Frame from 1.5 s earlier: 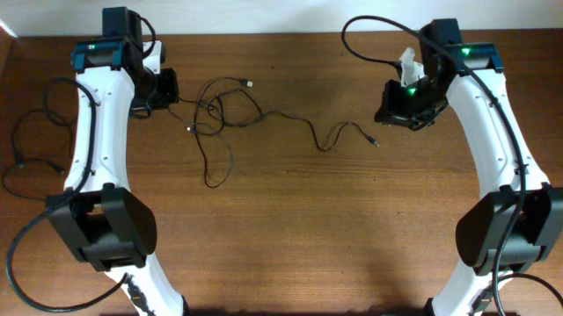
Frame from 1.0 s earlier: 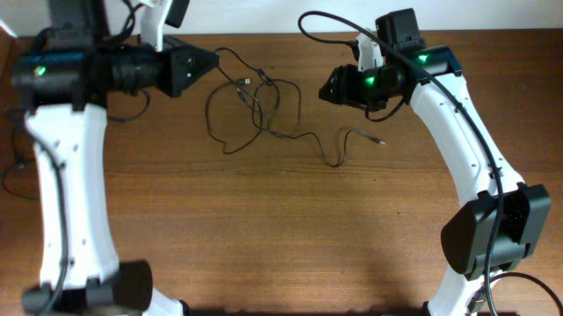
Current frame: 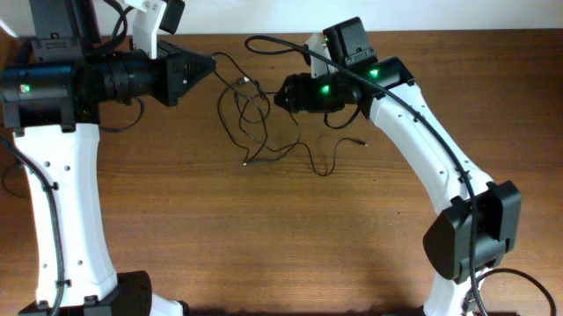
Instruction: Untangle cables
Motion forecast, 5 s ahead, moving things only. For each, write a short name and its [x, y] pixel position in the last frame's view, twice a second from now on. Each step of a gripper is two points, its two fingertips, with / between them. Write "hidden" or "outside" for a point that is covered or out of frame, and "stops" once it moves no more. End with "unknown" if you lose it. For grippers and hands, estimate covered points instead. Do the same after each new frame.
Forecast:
black cable with silver USB plug: [242, 106] [240, 106] [239, 105] [233, 100] [216, 95] [210, 94] [212, 102] [214, 117] [217, 133] [221, 138] [227, 137]
thin black cable with dark plugs: [292, 135] [290, 136] [287, 136] [279, 133] [263, 128] [261, 136] [298, 139] [357, 136] [416, 133] [390, 135] [308, 140]
robot's left gripper: [213, 63]/[213, 63] [210, 63]/[210, 63] [209, 63]/[209, 63] [191, 51]/[191, 51] [186, 36]/[186, 36] [188, 33]/[188, 33] [159, 57]/[159, 57] [181, 98]/[181, 98] [176, 102]/[176, 102] [180, 97]/[180, 97] [194, 92]/[194, 92]
robot's right gripper: [276, 100]/[298, 100] [286, 120]/[310, 117] [261, 110]/[275, 112] [271, 120]/[287, 123] [240, 126]/[256, 122] [224, 131]/[233, 128] [281, 131]/[281, 131] [349, 103]/[349, 103] [492, 94]/[492, 94] [427, 104]/[427, 104] [328, 107]/[333, 107]

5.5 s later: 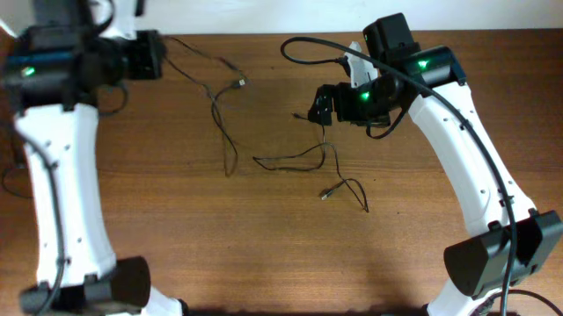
black cable with silver USB plug: [216, 101] hidden [39, 156] [49, 166] [53, 172] stops
thin black cable with dark plugs: [315, 163] [316, 165] [306, 182] [306, 182] [306, 182] [306, 182] [306, 182] [306, 181] [305, 176] [293, 148] [196, 106]
robot's left gripper: [162, 48]/[162, 48] outside outside outside [6, 127]/[46, 99] [240, 108]/[270, 137] [298, 163]/[310, 201] [289, 156]/[303, 192] [292, 172]/[297, 182] [304, 161]/[304, 161] [187, 50]/[187, 50]
robot's right gripper: [311, 117]/[350, 119] [316, 122]/[356, 123] [317, 122]/[357, 124] [317, 123]/[357, 125] [318, 123]/[358, 125] [401, 103]/[443, 117] stops

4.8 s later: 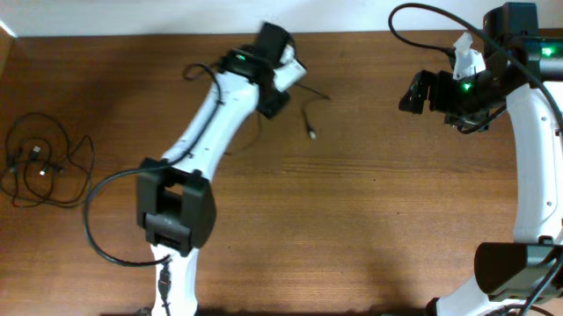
thin black cable with dark plugs: [277, 111] [75, 98] [49, 154] [51, 162] stops
robot's left gripper: [267, 99]/[267, 99] [50, 55]/[50, 55] outside/[2, 70] [9, 71]/[68, 50] [96, 63]/[153, 65] [96, 63]/[153, 65] [96, 63]/[153, 65] [96, 63]/[153, 65] [96, 63]/[153, 65] [98, 73]/[154, 74] [142, 125]/[196, 140]
robot's right gripper: [401, 106]/[443, 119] [401, 107]/[443, 119] [401, 107]/[443, 120] [400, 113]/[443, 124] [410, 129]/[464, 129] [408, 101]/[463, 98] [403, 172]/[453, 163] [391, 196]/[437, 187] stops

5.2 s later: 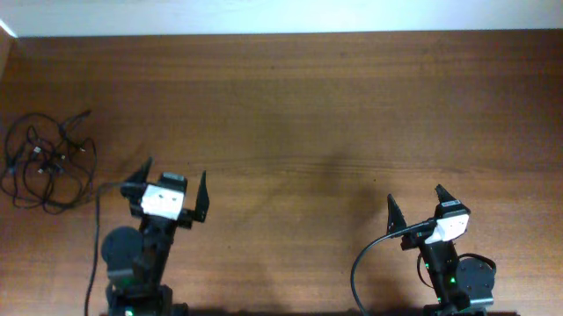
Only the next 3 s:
robot's left gripper: [152, 160]/[203, 172] [154, 189]/[202, 195] stops

